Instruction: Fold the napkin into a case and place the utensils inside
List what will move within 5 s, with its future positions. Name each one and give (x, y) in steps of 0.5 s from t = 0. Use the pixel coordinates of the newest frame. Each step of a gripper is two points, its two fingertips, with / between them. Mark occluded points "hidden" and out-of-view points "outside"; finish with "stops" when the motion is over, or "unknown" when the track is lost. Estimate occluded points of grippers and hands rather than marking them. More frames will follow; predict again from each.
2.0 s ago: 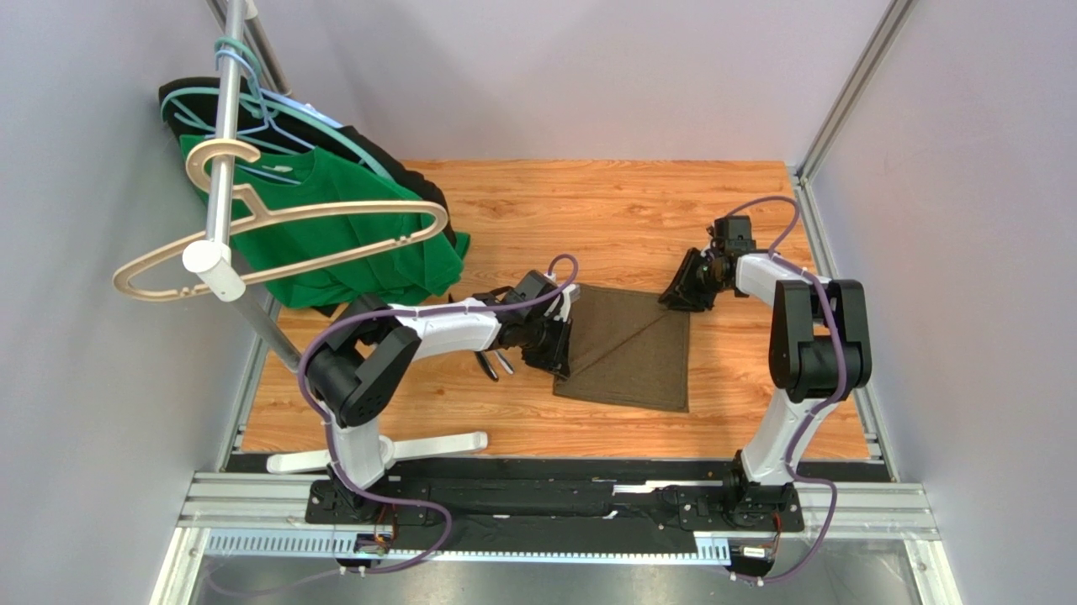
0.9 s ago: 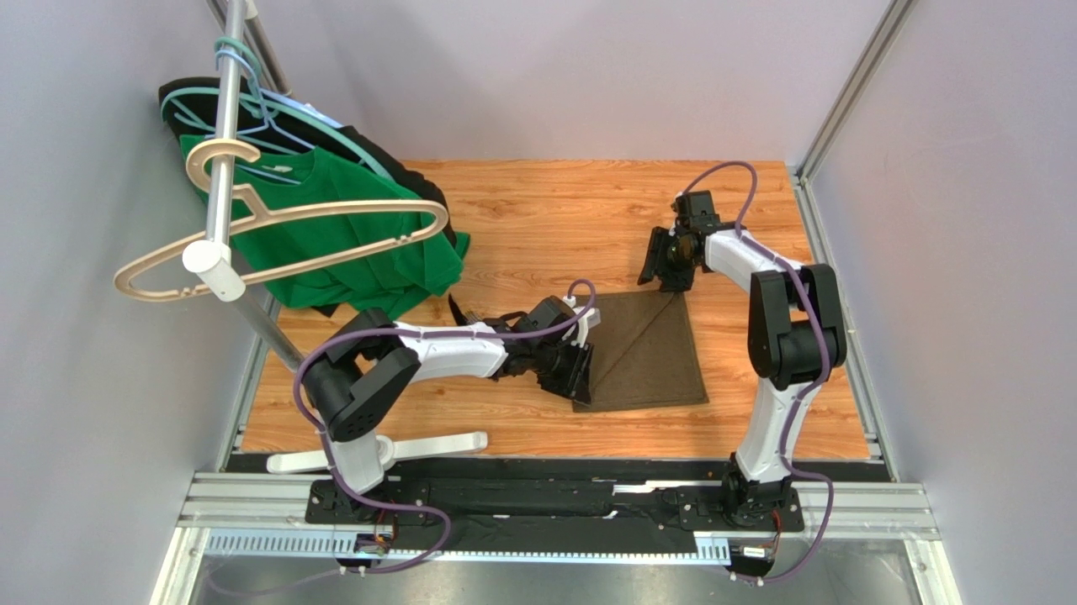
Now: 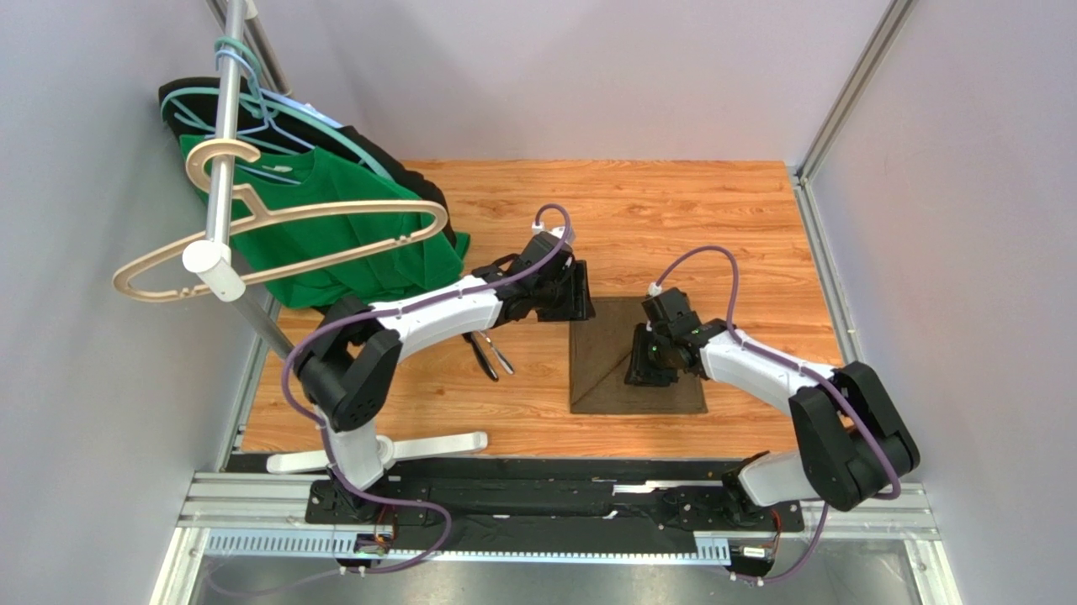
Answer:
brown cloth napkin: (634, 355) (641, 356) (641, 356) (641, 356) (641, 355) (643, 355) (645, 353) (648, 351) (643, 349) (619, 346) (544, 331)
robot's left gripper: (570, 314)/(592, 312) (561, 312)/(582, 308) (564, 316)/(583, 312) (574, 311)/(585, 309) (580, 309)/(588, 308) (581, 309)/(587, 308) (582, 309)/(584, 309) (583, 310)/(583, 310) (584, 302)/(584, 302) (569, 292)/(569, 292) (516, 256)/(516, 256)
robot's right gripper: (628, 380)/(637, 381) (634, 367)/(665, 368) (614, 379)/(645, 375) (580, 397)/(603, 388) (576, 402)/(592, 393) (576, 408)/(591, 397) (577, 406)/(583, 402) (592, 401)/(592, 401) (606, 392)/(606, 392) (584, 395)/(584, 395) (511, 373)/(511, 373)

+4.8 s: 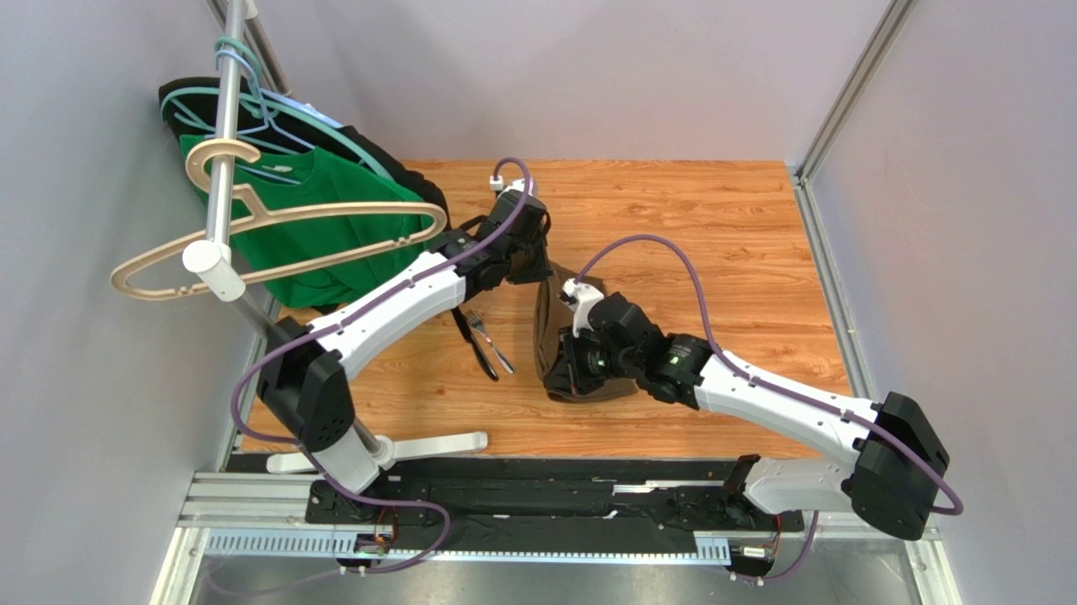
brown cloth napkin: (589, 339) (490, 321) (537, 330) (555, 328) (515, 312) (524, 335) (556, 345) (583, 347) stops
robot's left gripper: (546, 268)/(546, 268) (510, 238)/(510, 238) (578, 278)/(578, 278) (583, 270)/(583, 270) (483, 211)/(483, 211) (552, 254)/(552, 254) (609, 290)/(609, 290) (614, 276)/(638, 283) (608, 248)/(629, 253) (619, 278)/(631, 280) (622, 283)/(634, 284)
robot's right gripper: (546, 383)/(546, 383) (511, 365)/(511, 365) (607, 371)/(607, 371) (599, 367)/(599, 367) (497, 346)/(497, 346) (573, 359)/(573, 359) (634, 386)/(634, 386) (645, 390)/(664, 401) (657, 326)/(675, 335) (652, 272)/(652, 272) (637, 280)/(637, 280)

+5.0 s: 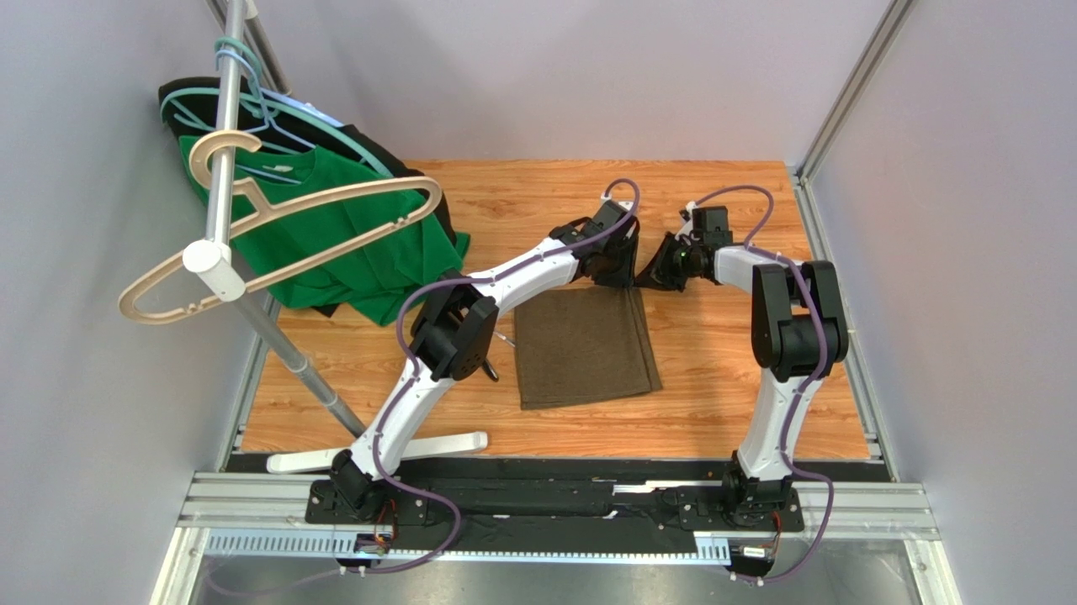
brown cloth napkin: (586, 344) (586, 344) (587, 344) (589, 344) (591, 341) (592, 339) (595, 338) (597, 336) (596, 336) (604, 334) (626, 329)
robot's left gripper: (622, 284)/(634, 285) (626, 288)/(634, 289) (632, 286)/(632, 286) (634, 286)/(634, 286) (644, 280)/(644, 280) (641, 288)/(641, 288) (653, 283)/(653, 283) (645, 279)/(651, 279) (615, 269)/(633, 272) (574, 321)/(584, 324) (582, 314)/(593, 317)
robot's right gripper: (637, 281)/(637, 281) (637, 283)/(637, 283) (637, 283)/(637, 283) (638, 283)/(638, 283) (644, 280)/(644, 280) (650, 284)/(650, 284) (651, 295)/(651, 295) (656, 293)/(656, 293) (670, 281)/(670, 281) (651, 360)/(651, 360) (679, 328)/(683, 330)

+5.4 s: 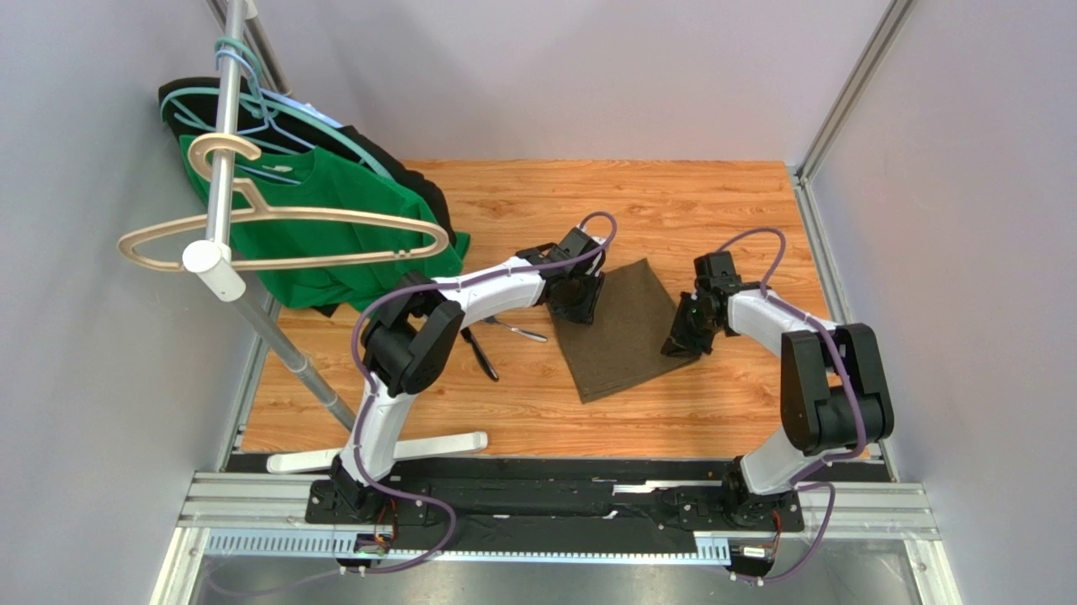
brown cloth napkin: (626, 329) (639, 336) (641, 339) (634, 339) (627, 339) (633, 344) (641, 348) (641, 348) (635, 349) (630, 352) (628, 356)
robot's left gripper: (581, 321)/(592, 324) (596, 337)/(610, 340) (564, 330)/(571, 330) (544, 324)/(560, 328) (548, 323)/(568, 327) (566, 321)/(585, 324) (561, 313)/(583, 318) (538, 272)/(559, 275) (530, 288)/(550, 291) (528, 301)/(557, 302) (543, 336)/(570, 326)
robot's right gripper: (665, 349)/(671, 352) (687, 320)/(702, 328) (651, 351)/(660, 357) (664, 350)/(675, 356) (637, 363)/(655, 368) (636, 370)/(651, 379) (623, 367)/(653, 372) (584, 375)/(603, 367) (593, 377)/(596, 375) (579, 367)/(579, 367) (574, 363)/(574, 363)

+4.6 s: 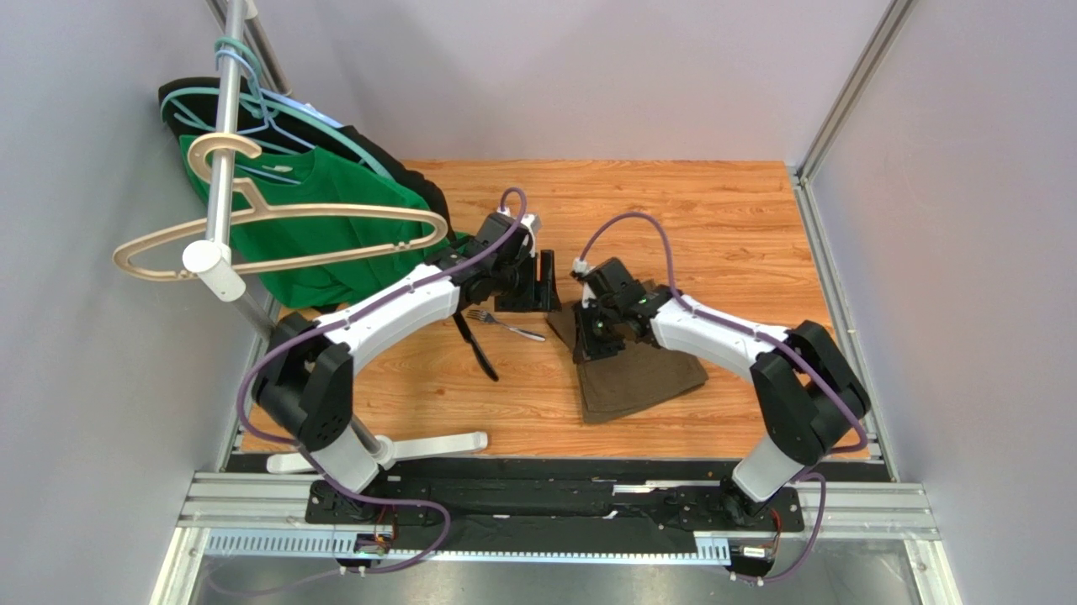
robot's left gripper: (530, 309)/(559, 308) (546, 337)/(573, 326) (560, 345)/(581, 332) (571, 340)/(571, 340) (577, 337)/(577, 337) (597, 333)/(597, 333) (600, 329)/(600, 329) (609, 330)/(609, 330) (618, 329)/(618, 329) (627, 330)/(627, 330) (632, 327)/(632, 327)
robot's right gripper: (577, 360)/(577, 360) (572, 362)/(572, 362) (570, 354)/(570, 354) (582, 341)/(594, 344) (599, 346)/(599, 346) (597, 343)/(597, 343) (616, 338)/(616, 338) (614, 343)/(614, 343) (629, 342)/(629, 342) (641, 344)/(641, 344) (643, 344)/(643, 344)

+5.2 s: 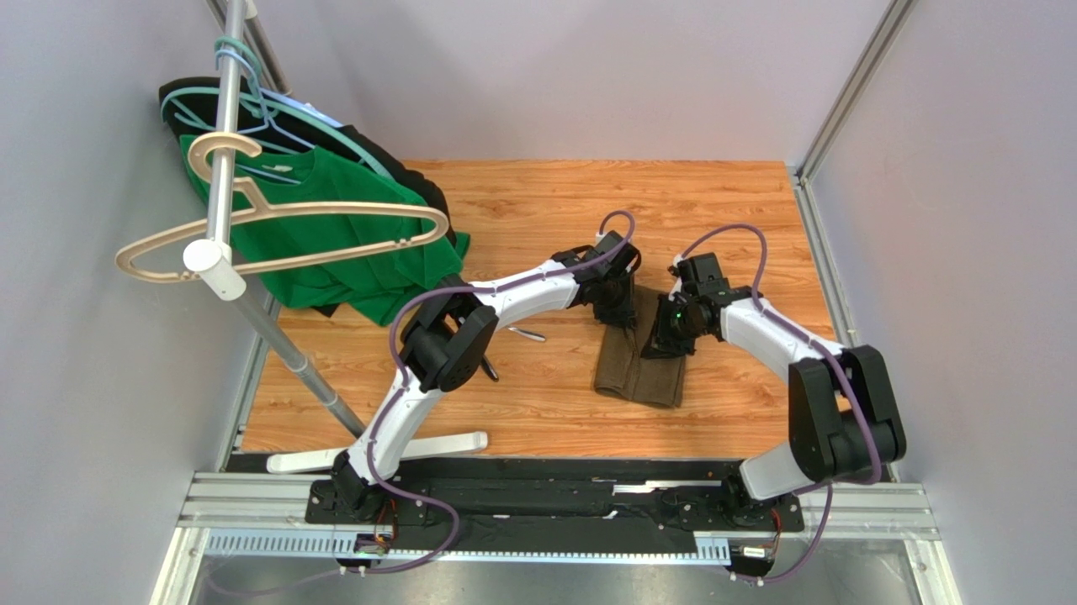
robot's left gripper: (633, 326)/(633, 326) (631, 324)/(632, 324) (590, 314)/(620, 320) (557, 302)/(585, 303) (561, 296)/(578, 301) (569, 321)/(579, 323) (591, 305)/(600, 305) (605, 301)/(612, 301) (615, 293)/(622, 294) (635, 291)/(641, 291) (634, 290)/(645, 292)
robot's right gripper: (643, 355)/(643, 355) (621, 370)/(621, 370) (623, 370)/(623, 370) (624, 370)/(624, 370) (624, 370)/(624, 370) (625, 370)/(625, 370) (624, 368)/(624, 368) (627, 334)/(627, 334) (642, 299)/(642, 299) (640, 305)/(642, 306) (639, 309)/(641, 310)

